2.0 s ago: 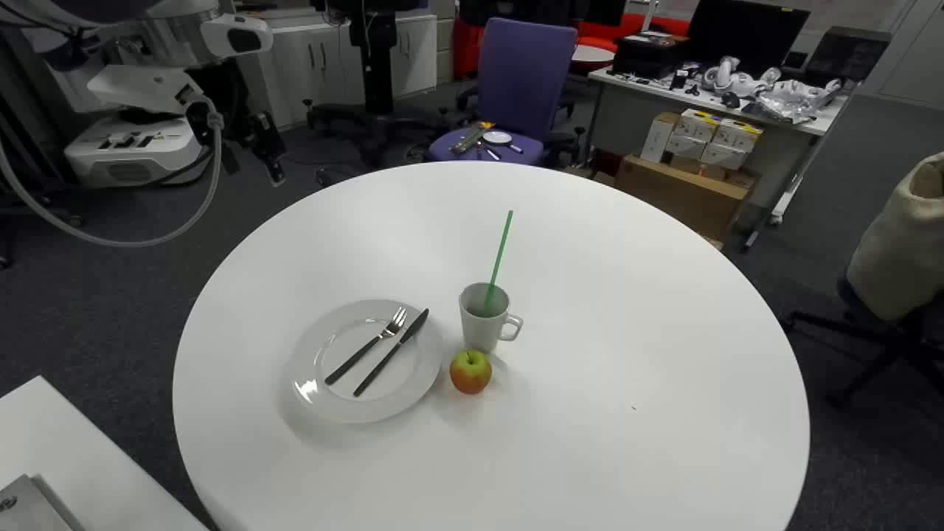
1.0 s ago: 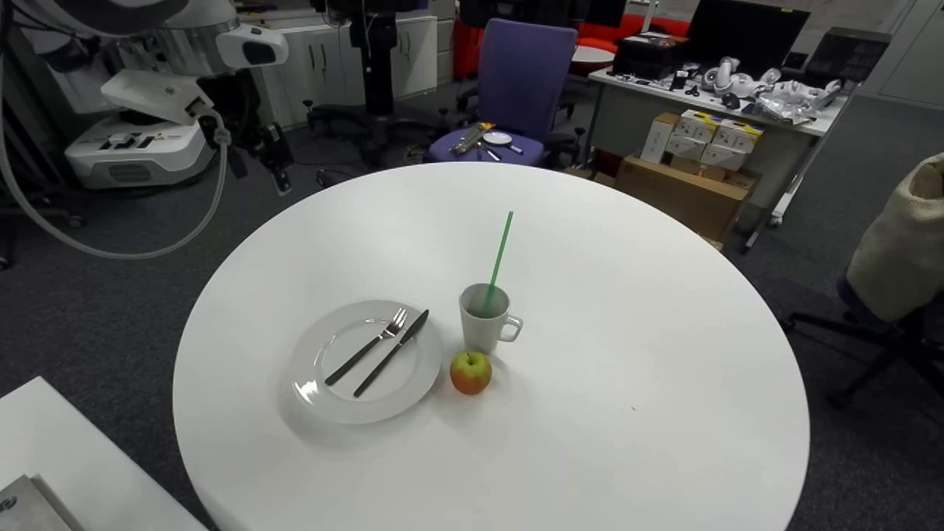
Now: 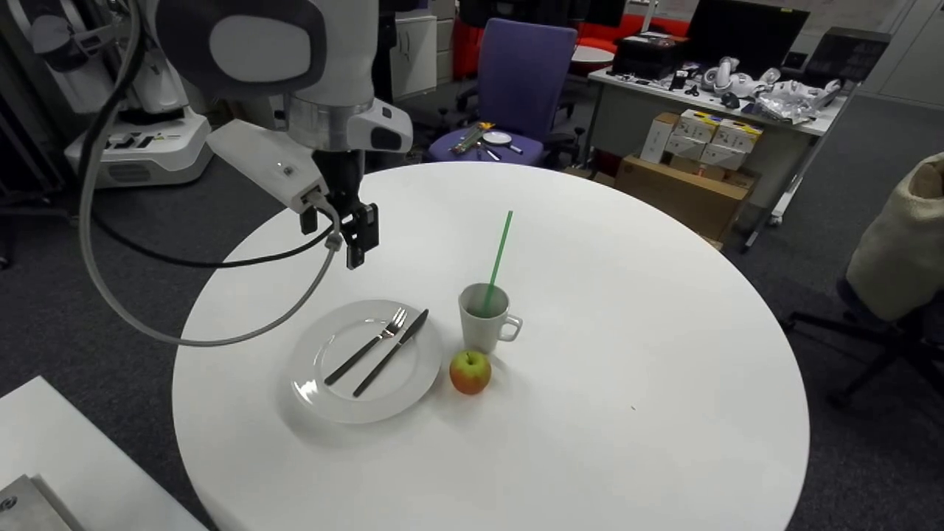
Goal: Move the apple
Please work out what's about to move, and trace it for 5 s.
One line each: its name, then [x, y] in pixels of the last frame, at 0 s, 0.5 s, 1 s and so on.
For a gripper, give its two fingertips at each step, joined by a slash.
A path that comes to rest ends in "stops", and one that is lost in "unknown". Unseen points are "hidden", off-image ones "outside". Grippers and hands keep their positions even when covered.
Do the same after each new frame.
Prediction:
gripper: [356, 266]/[314, 235] [360, 266]/[317, 236] [441, 242]/[388, 210] [470, 281]/[416, 241] [490, 299]/[434, 263] [502, 297]/[447, 265] [521, 316]/[466, 297] [507, 336]/[454, 319] [506, 336]/[453, 320] [498, 362]/[446, 344] [511, 385]/[457, 365]

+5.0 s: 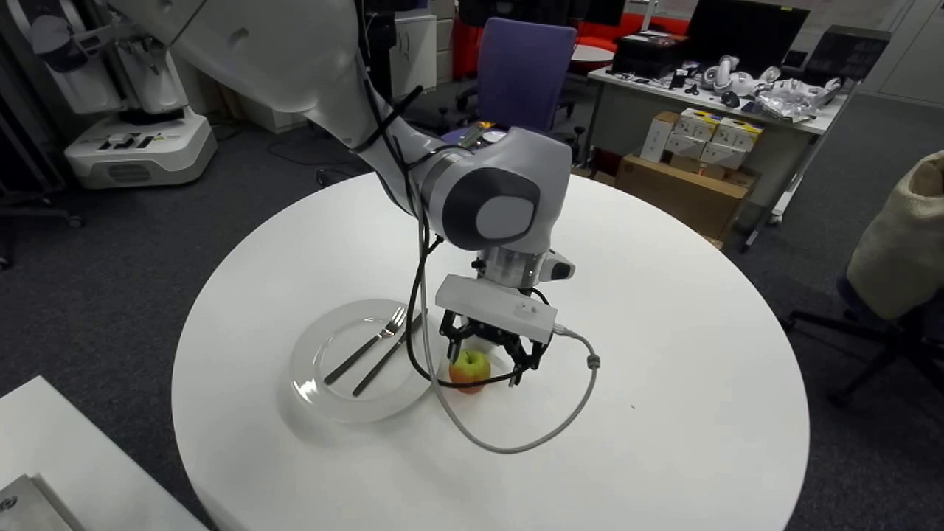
red and green apple: [470, 372] [470, 372] [470, 372] [471, 371] [471, 368] [472, 366] [461, 365] [449, 363] [425, 358] [389, 342] [363, 328]
gripper: [511, 385]/[457, 365] [503, 389]/[450, 369] [499, 382]/[447, 364] [494, 384]/[446, 369] [487, 384]/[449, 373] [490, 381]/[452, 370] [491, 375]/[452, 365] [476, 377]/[435, 370] [450, 370]/[409, 367] [409, 349]/[370, 350] [381, 335]/[342, 337]

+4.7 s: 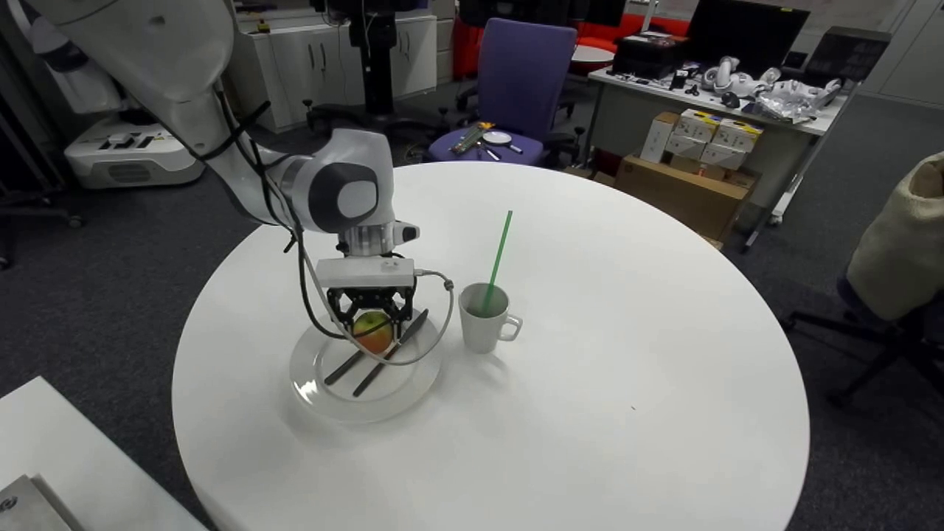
red and green apple: [373, 332] [353, 325] [334, 318] [324, 311] [319, 304] [315, 296] [291, 298] [263, 300] [248, 290] [276, 293] [293, 294]
gripper: [395, 340]/[357, 341] [369, 331]/[330, 334] [353, 323]/[315, 327] [346, 319]/[308, 324] [343, 309]/[306, 317] [338, 300]/[300, 309] [327, 305]/[288, 313] [285, 304]/[245, 312] [261, 293]/[222, 303] [296, 295]/[260, 306] [313, 296]/[278, 307]

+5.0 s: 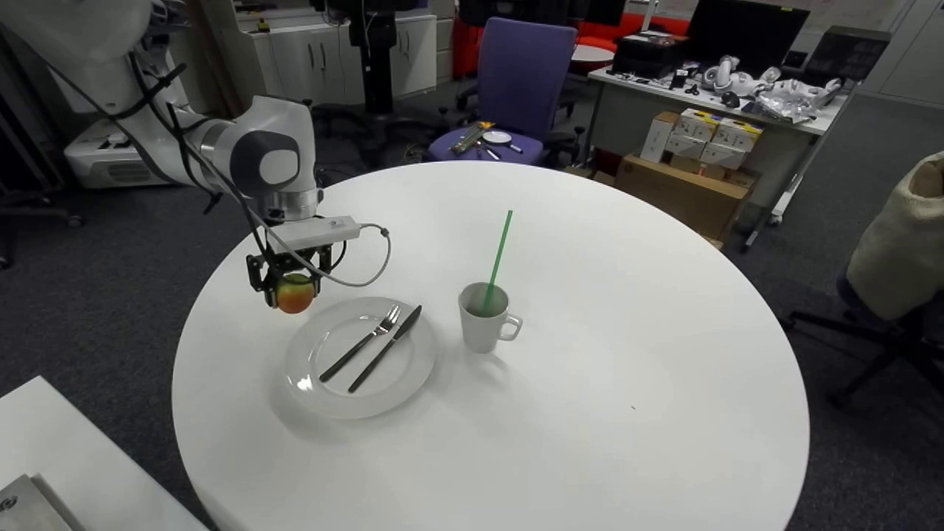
red and green apple: [293, 294] [291, 294] [288, 298] [286, 303] [289, 305] [290, 308] [291, 310] [291, 312] stops
gripper: [313, 296]/[278, 307] [310, 296]/[275, 308] [305, 302]/[271, 314] [306, 305]/[271, 316] [308, 307]/[273, 319] [309, 310]/[274, 321] [309, 311]/[274, 322] [310, 311]/[274, 322] [312, 316]/[274, 325] [311, 319]/[273, 326] [316, 315]/[266, 324]

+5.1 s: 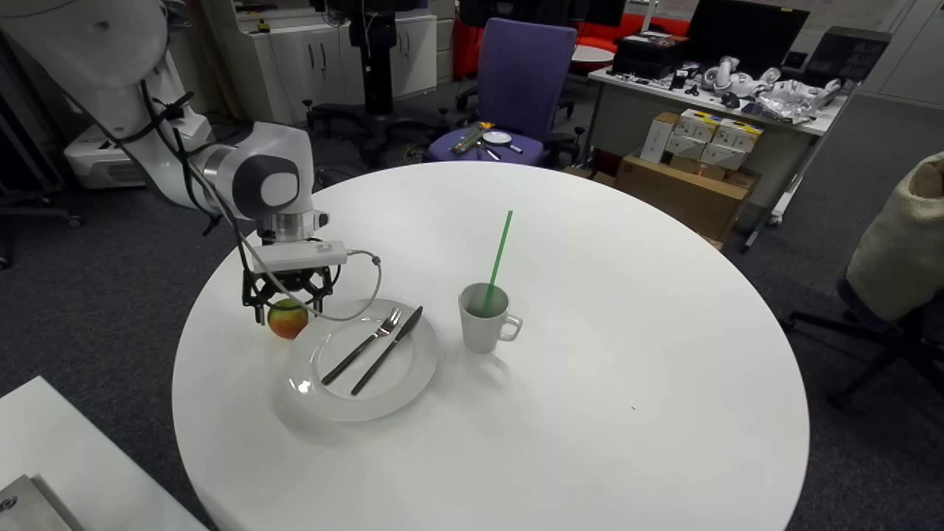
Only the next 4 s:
gripper: [316, 314]/[267, 323] [322, 307]/[274, 318] [325, 314]/[276, 323] [326, 313]/[278, 324] [315, 315]/[267, 329] [311, 296]/[268, 313] [310, 294]/[268, 312] [300, 278]/[258, 297] [250, 208]/[204, 230]

